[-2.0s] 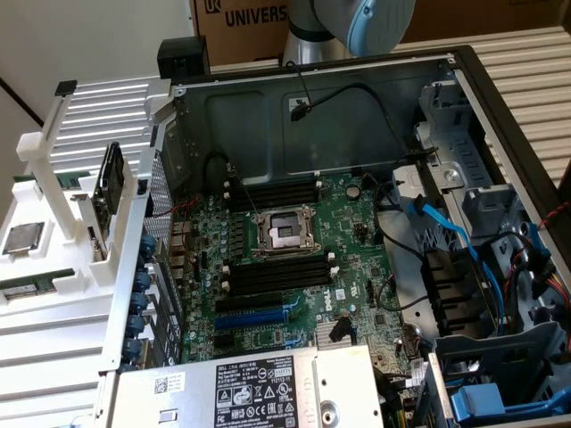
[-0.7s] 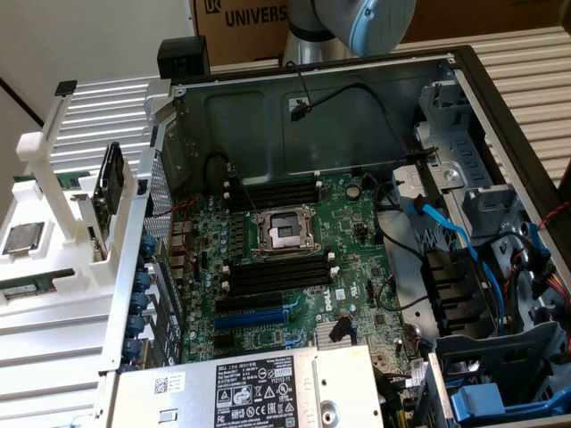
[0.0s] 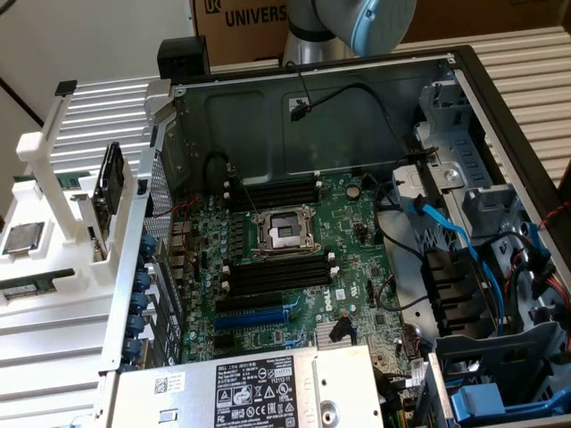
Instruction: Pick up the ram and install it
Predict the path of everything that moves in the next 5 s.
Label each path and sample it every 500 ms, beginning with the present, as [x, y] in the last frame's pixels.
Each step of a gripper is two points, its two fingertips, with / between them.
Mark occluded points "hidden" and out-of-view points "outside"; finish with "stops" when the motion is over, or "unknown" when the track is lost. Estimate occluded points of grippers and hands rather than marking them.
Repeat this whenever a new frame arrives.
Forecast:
black robot gripper: outside outside [1, 261]/[4, 250] [3, 268]/[7, 257] [7, 270]/[11, 258] [15, 271]/[19, 259] [24, 267]/[28, 255] [29, 265]/[32, 253] [29, 268]/[32, 256] [30, 271]/[33, 259] [31, 273]/[34, 261]

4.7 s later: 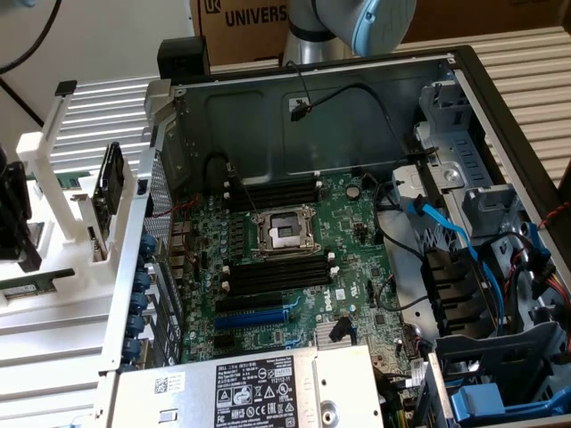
black robot gripper: [30, 272]/[34, 260] [31, 273]/[35, 262] [32, 275]/[35, 263] [32, 277]/[36, 265] [33, 278]/[36, 266] [34, 280]/[37, 267] [35, 282]/[39, 269] [37, 284]/[40, 270] stops

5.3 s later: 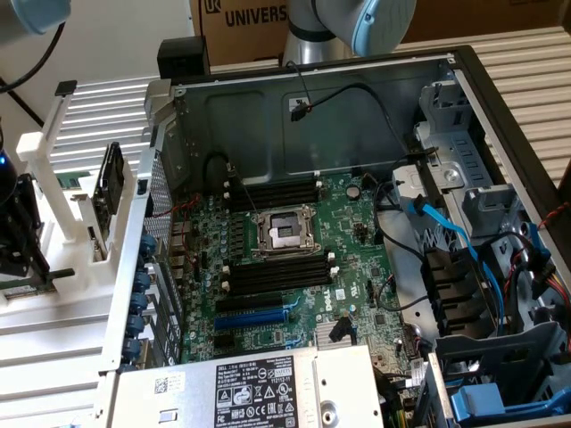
green RAM stick: [28, 284] [28, 284] [28, 284] [28, 284] [28, 284] [25, 276] [19, 264] [9, 245] [3, 232] [0, 219] [0, 210]
black robot gripper: [39, 287]/[43, 274] [40, 284]/[42, 277] [40, 282]/[41, 278] [40, 281]/[41, 278] [40, 281]/[41, 277] [35, 274]/[35, 271] [26, 263]/[27, 259] [13, 244]/[15, 240] [4, 229]/[6, 226] [1, 220]/[3, 217] outside

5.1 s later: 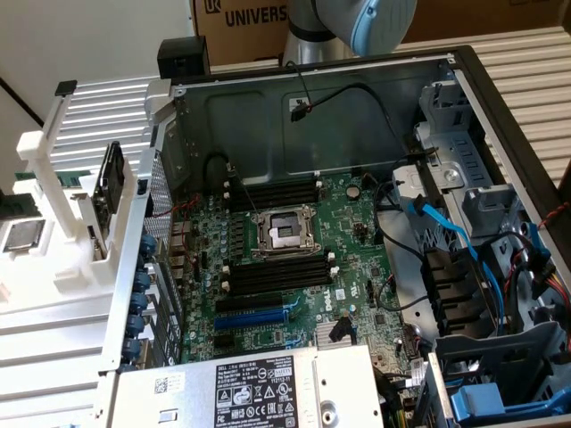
green RAM stick: [0, 208] [0, 185] [4, 167] [10, 152] [28, 144] [47, 136] [65, 127] [84, 119] [106, 115] [128, 113] [151, 111]
black robot gripper: outside [0, 172]/[2, 169] [7, 163]/[9, 160] [20, 149]/[21, 145] [39, 140]/[41, 136] [59, 131]/[60, 128] [78, 122]/[79, 119] [98, 113]/[99, 110] [120, 110]/[121, 106] [144, 108]/[144, 105] [167, 106]/[167, 103]

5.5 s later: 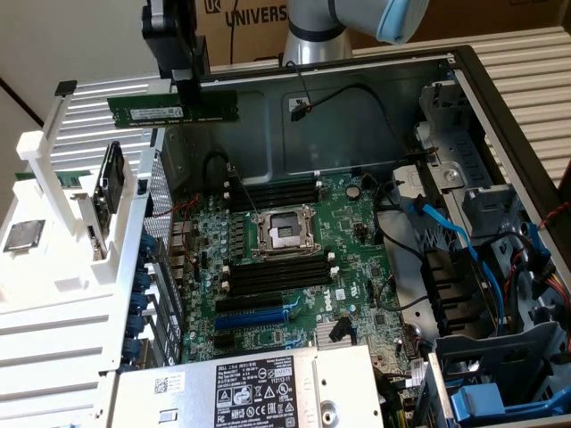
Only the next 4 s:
green RAM stick: [174, 109] [195, 109] [217, 109] [239, 110] [248, 112] [249, 116] [251, 120] [252, 124] [256, 126]
black robot gripper: [190, 104]/[190, 101] [212, 105]/[212, 101] [234, 105]/[234, 101] [256, 105]/[256, 102] [266, 108]/[266, 104] [267, 112]/[267, 108] [269, 116]/[269, 112] [270, 120]/[270, 116] [273, 121]/[273, 118]

